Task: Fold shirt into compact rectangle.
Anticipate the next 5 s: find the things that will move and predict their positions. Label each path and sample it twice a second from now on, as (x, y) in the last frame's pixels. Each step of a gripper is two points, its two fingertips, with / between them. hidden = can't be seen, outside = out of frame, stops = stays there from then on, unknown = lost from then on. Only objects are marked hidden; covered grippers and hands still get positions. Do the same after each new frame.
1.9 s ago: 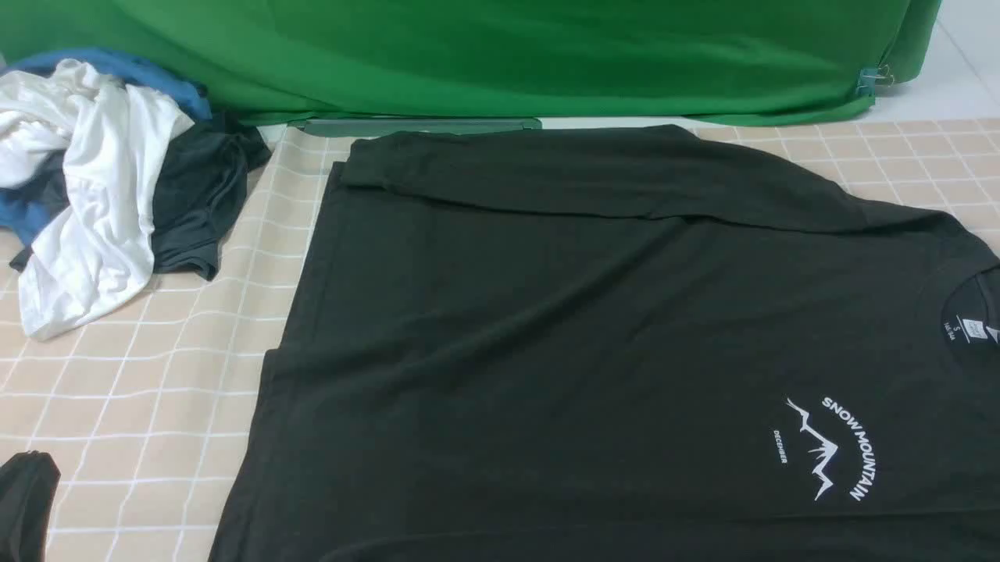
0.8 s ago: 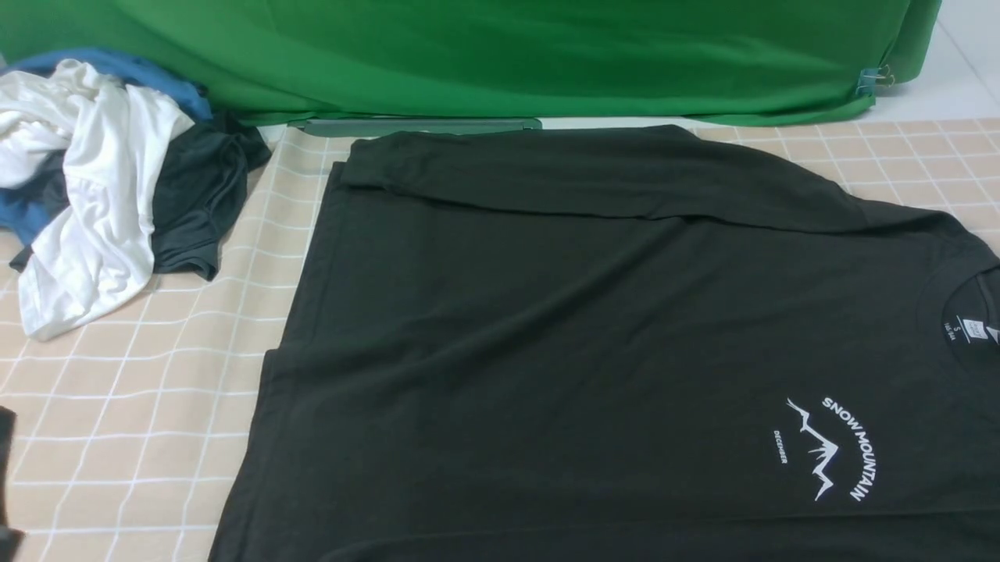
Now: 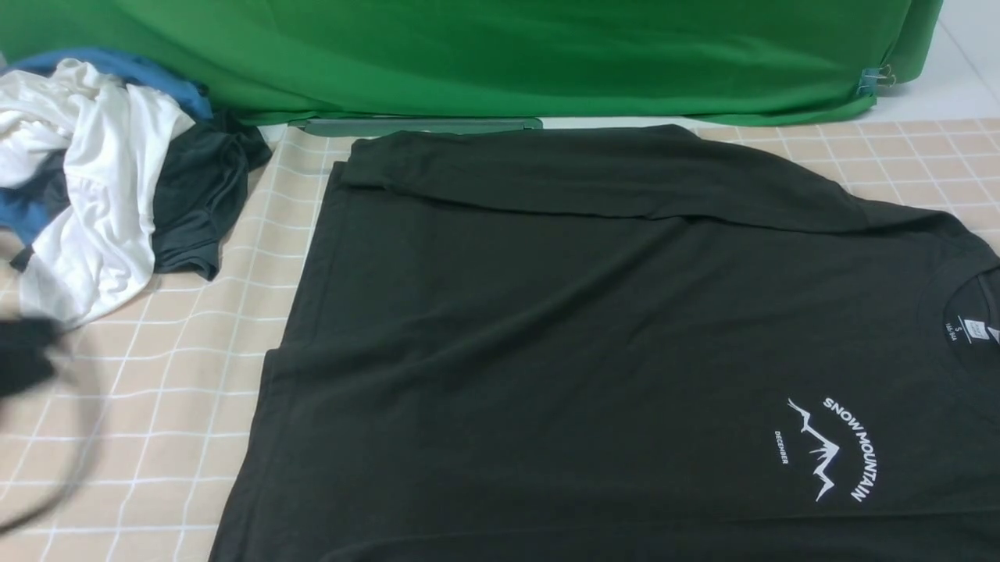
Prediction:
dark long-sleeve shirt: (622, 368) (622, 368) (622, 368) (621, 367) (618, 364) (614, 361) (609, 357) (603, 353) stops
robot's left gripper: (35, 334)/(39, 333) (253, 509)/(255, 510) outside outside outside (311, 310)/(318, 313) (298, 273)/(305, 276) (268, 200)/(332, 205) (333, 143)/(386, 133) (357, 183)/(392, 176) (359, 153)/(363, 152)

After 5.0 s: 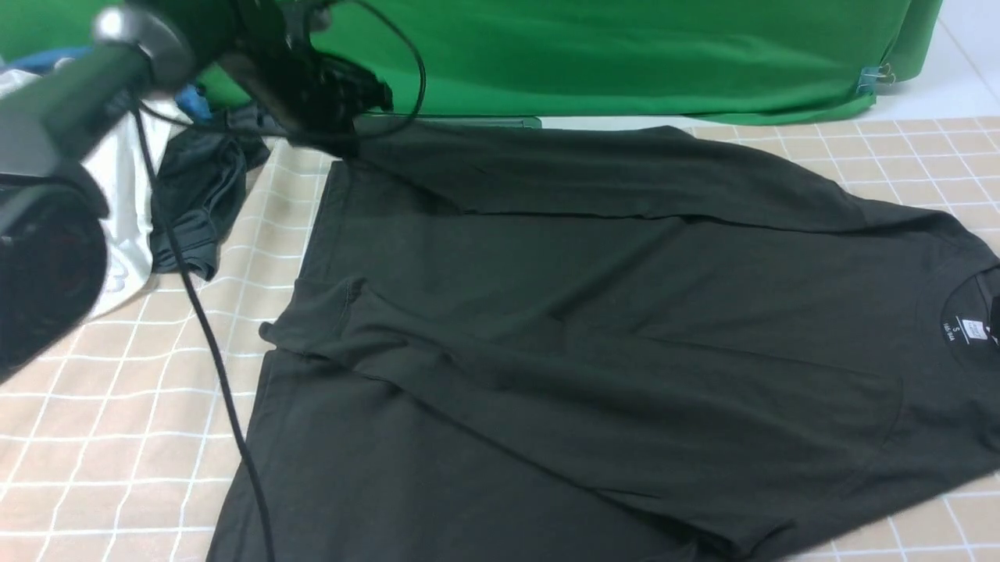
dark long-sleeve shirt: (603, 351) (602, 357) (602, 367) (602, 367) (602, 367) (602, 367) (600, 367) (596, 364) (598, 332) (600, 300) (604, 271)
robot's left gripper: (359, 153)/(363, 152) (336, 146)/(339, 146) (313, 300)/(317, 300) (261, 337)/(306, 341) (182, 545)/(235, 547) outside outside outside (226, 557)/(229, 557) (251, 299)/(254, 298) (287, 165)/(290, 164)
robot's right gripper: outside outside outside (977, 333)/(994, 331) (964, 340)/(982, 337) (961, 332)/(981, 329) (967, 448)/outside (868, 490)/(934, 464) (886, 486)/(895, 482) (893, 379)/(898, 377) (868, 221)/(873, 219)

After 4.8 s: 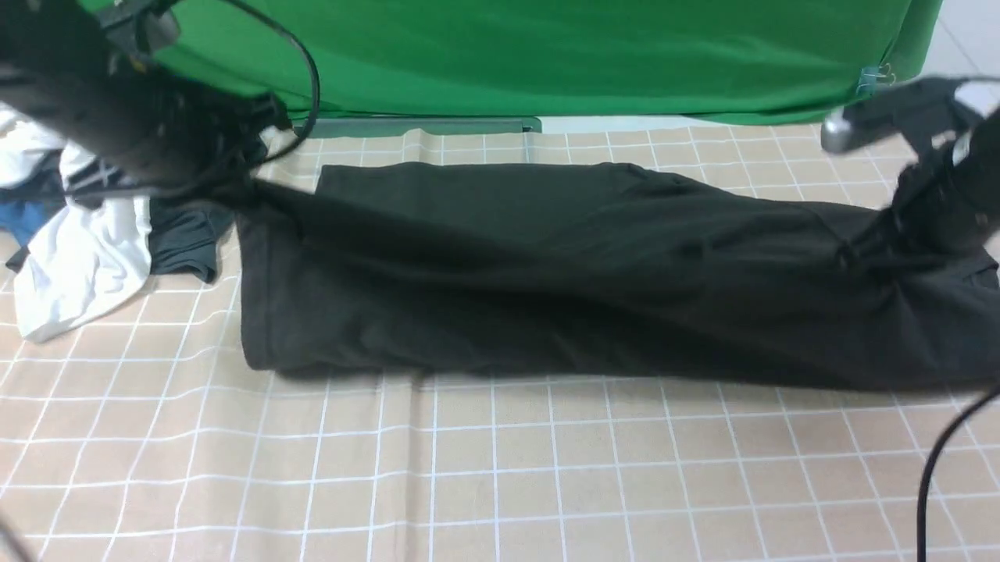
dark long-sleeve shirt: (602, 281) (608, 256) (614, 243) (617, 247) (617, 247) (615, 245) (614, 245) (613, 246) (613, 247) (602, 253) (595, 259)
robot's left gripper: (258, 200)/(260, 200) (296, 136)/(298, 135) (304, 141)/(313, 136) (413, 151)/(426, 147) (479, 231)/(480, 231) (392, 137)/(394, 136) (267, 192)/(270, 192) (273, 234)/(321, 228) (310, 306)/(320, 305) (292, 323)/(298, 323) (292, 323)/(298, 322)
robot's right gripper: (879, 271)/(884, 269) (848, 168)/(852, 166) (810, 166)/(823, 162) (833, 123)/(839, 121) (793, 131)/(797, 130) (785, 166)/(789, 165) (941, 196)/(946, 195) (948, 201)/(956, 200) (949, 207)/(960, 206) (997, 253)/outside (953, 312)/(984, 312)

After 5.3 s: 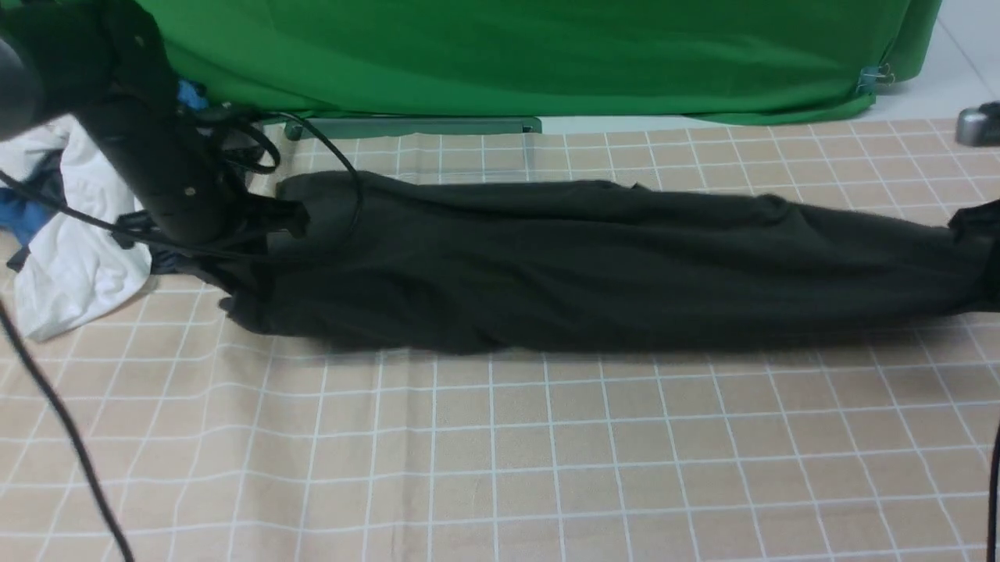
dark long-sleeve shirt: (586, 267) (560, 419) (553, 451) (551, 452) (550, 452) (550, 451) (550, 451) (550, 451) (555, 451) (564, 450) (566, 450)
robot's left gripper: (262, 298)/(268, 298) (166, 505)/(174, 505) (93, 516)/(153, 518) (275, 440)/(282, 440) (297, 553)/(299, 553) (297, 552)/(299, 552) (296, 515)/(298, 515) (295, 499)/(298, 499) stops
robot's right gripper: (998, 295)/outside outside outside (798, 324)/(802, 324) (601, 386)/(604, 384) (623, 320)/(627, 318) (807, 262)/(811, 261) (973, 427)/outside (998, 422)/outside outside outside

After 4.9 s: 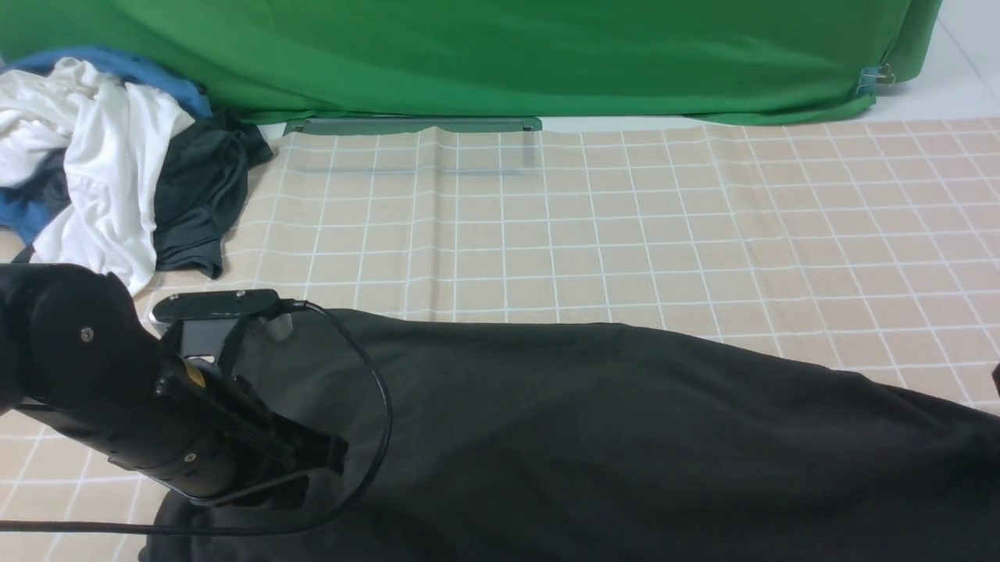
dark long-sleeve shirt: (566, 450) (566, 450) (566, 450) (566, 450) (566, 450) (566, 450) (570, 450) (623, 450) (622, 443) (536, 441) (511, 444)
robot's left gripper: (296, 499)/(299, 499) (301, 490)/(304, 490) (300, 492)/(302, 493) (240, 504)/(243, 504) outside (151, 508)/(154, 508) (141, 505)/(144, 505) (150, 510)/(153, 510) (149, 471)/(152, 470) (112, 351)/(116, 351) (90, 352)/(93, 352)
robot's right gripper: outside (874, 393)/(881, 392) (873, 351)/(881, 350) outside outside outside outside outside (900, 309)/(914, 310) (487, 341)/(500, 340) (290, 402)/(319, 396)

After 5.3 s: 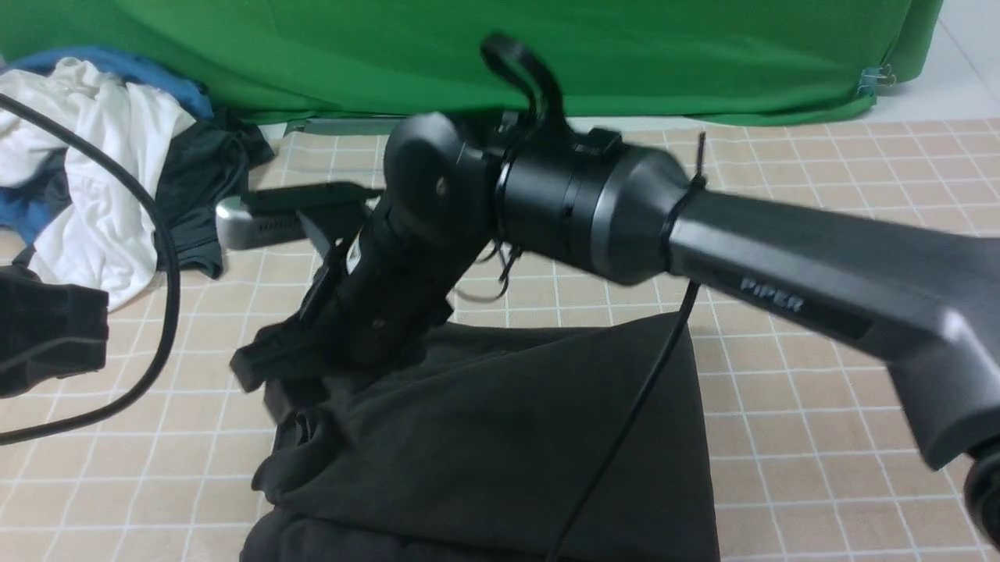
robot's left gripper: (89, 353)/(92, 352) (120, 346)/(123, 346) (331, 390)/(334, 390) (323, 509)/(325, 509) (302, 437)/(304, 437) (93, 398)/(97, 399) (0, 396)/(3, 397) (16, 396)/(19, 397) outside (57, 468)/(60, 468) (61, 476)/(64, 476)
robot's right gripper: (268, 396)/(336, 374) (557, 240)/(561, 237) (720, 365)/(724, 362) (695, 470)/(699, 468) (726, 369)/(730, 366) outside outside outside stops

